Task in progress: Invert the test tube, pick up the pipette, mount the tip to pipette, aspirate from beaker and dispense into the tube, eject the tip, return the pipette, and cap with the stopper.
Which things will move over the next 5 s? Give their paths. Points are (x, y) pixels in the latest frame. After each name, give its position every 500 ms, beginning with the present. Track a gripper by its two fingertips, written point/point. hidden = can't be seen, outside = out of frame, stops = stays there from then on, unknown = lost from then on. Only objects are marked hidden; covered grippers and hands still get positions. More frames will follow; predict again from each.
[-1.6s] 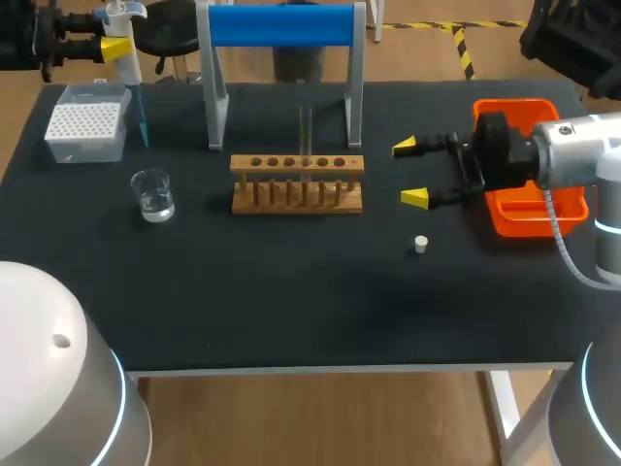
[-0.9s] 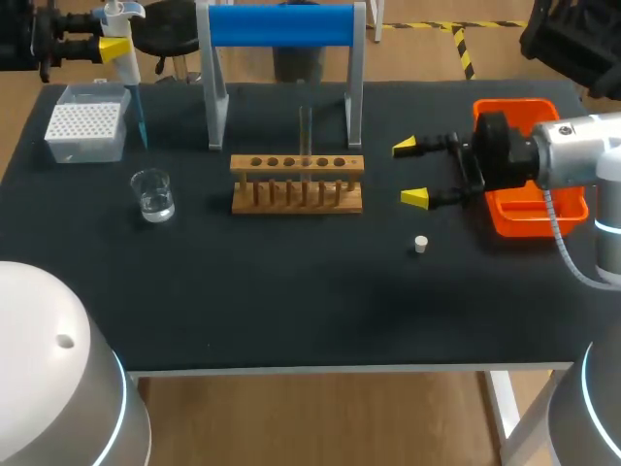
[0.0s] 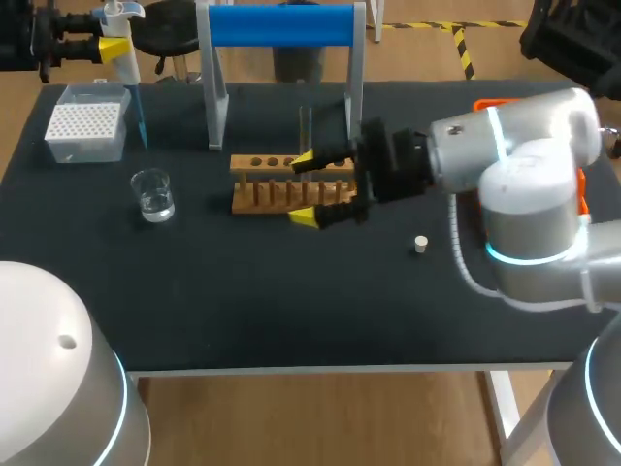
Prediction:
white pipette with blue tip: (126, 61) (126, 61) (126, 61) (126, 61) (127, 62) (128, 65) (129, 74) (131, 84) (132, 96) (133, 107) (134, 115)
robot's left gripper: (130, 28)/(130, 40) (130, 28)/(130, 40) (129, 28)/(130, 40) (129, 27)/(129, 40) (129, 27)/(129, 40) (132, 31)/(132, 43) (134, 41)/(134, 53) (133, 55)/(134, 66) (134, 67)/(134, 78) (135, 77)/(136, 87) (136, 85)/(137, 94)
robot's right gripper: (286, 216)/(286, 172) (242, 222)/(252, 180) (219, 211)/(236, 172) (211, 217)/(229, 177) (208, 221)/(227, 180) stops

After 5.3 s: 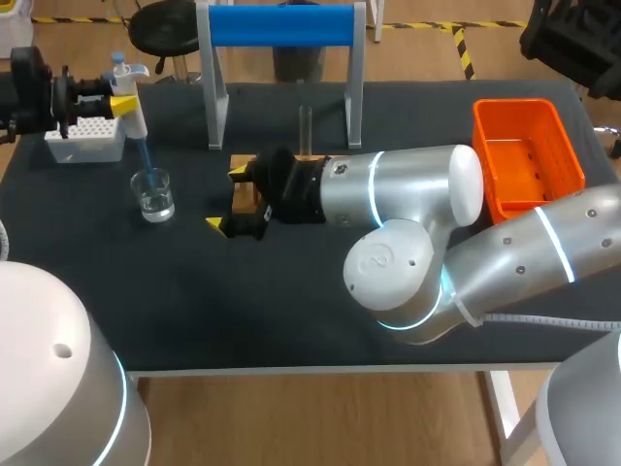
white pipette with blue tip: (134, 117) (135, 122) (137, 127) (137, 130) stops
robot's left gripper: (136, 87)/(137, 97) (137, 92)/(138, 102) (139, 97)/(140, 107) (139, 101)/(140, 111) stops
robot's right gripper: (207, 221)/(226, 180) (207, 221)/(226, 180) (207, 221)/(226, 180) (207, 221)/(226, 180) (207, 221)/(226, 180) (207, 221)/(226, 180) (205, 222)/(224, 181) (198, 204)/(213, 159) (210, 157)/(220, 118) (205, 105)/(206, 99) (178, 78)/(178, 78)

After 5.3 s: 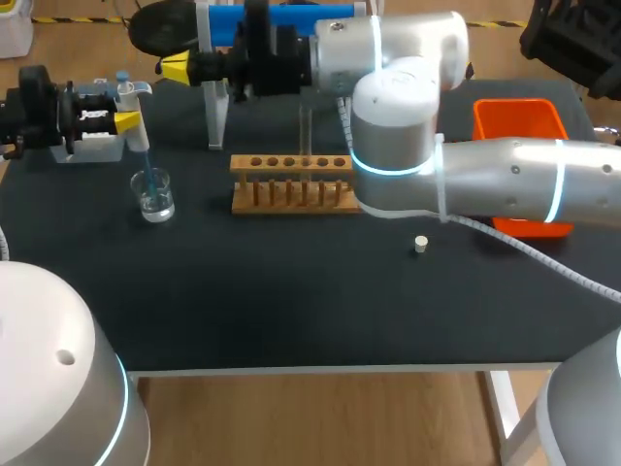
robot's right gripper: (158, 69)/(158, 69) (129, 67)/(129, 67) (111, 62)/(111, 62) (102, 67)/(102, 67) (102, 71)/(102, 71) (105, 81)/(105, 81) (107, 87)/(107, 87) (105, 57)/(106, 52) (150, 45)/(162, 9) (241, 46)/(253, 6) (312, 72)/(320, 34)

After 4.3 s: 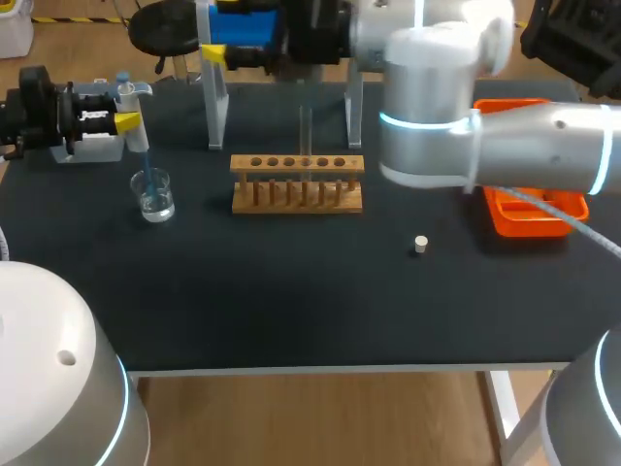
robot's right gripper: (204, 48)/(216, 8) (289, 60)/(299, 21) (330, 94)/(332, 56) (330, 122)/(327, 85) (322, 138)/(317, 103) (309, 148)/(307, 113) (299, 155)/(299, 119) (293, 157)/(295, 120) stops

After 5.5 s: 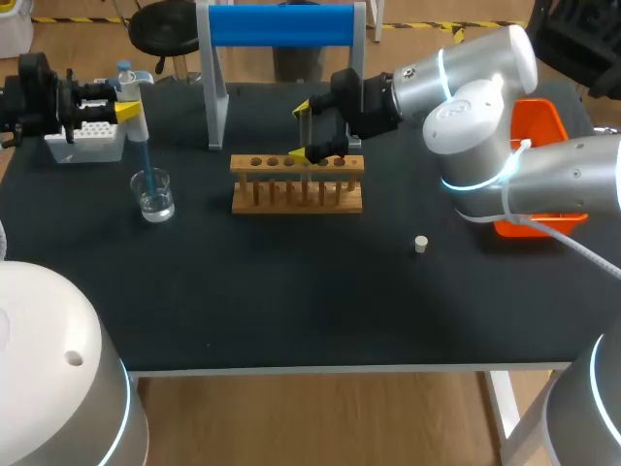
white pipette with blue tip: (137, 123) (136, 92) (164, 46) (226, 14) (280, 6) (301, 8) (303, 10) (303, 11) (303, 12) stops
robot's left gripper: (139, 92)/(140, 103) (139, 59)/(140, 71) (173, 3)/(173, 14) outside outside outside outside outside outside outside outside

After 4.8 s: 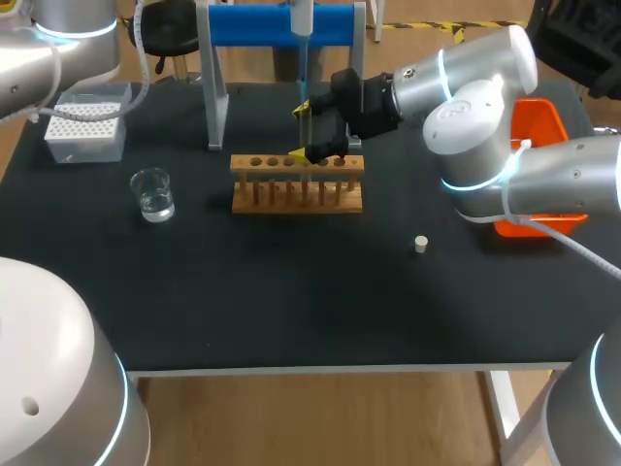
white pipette with blue tip: (302, 16) (300, 17) (304, 18) (309, 19) (307, 24) (305, 28) (304, 32) (305, 35) (305, 38) (305, 41) (305, 44)
robot's left gripper: outside outside outside outside outside outside outside/(313, 3) outside/(313, 6) outside/(313, 9) (317, 3)/(312, 12) (317, 7)/(312, 16)

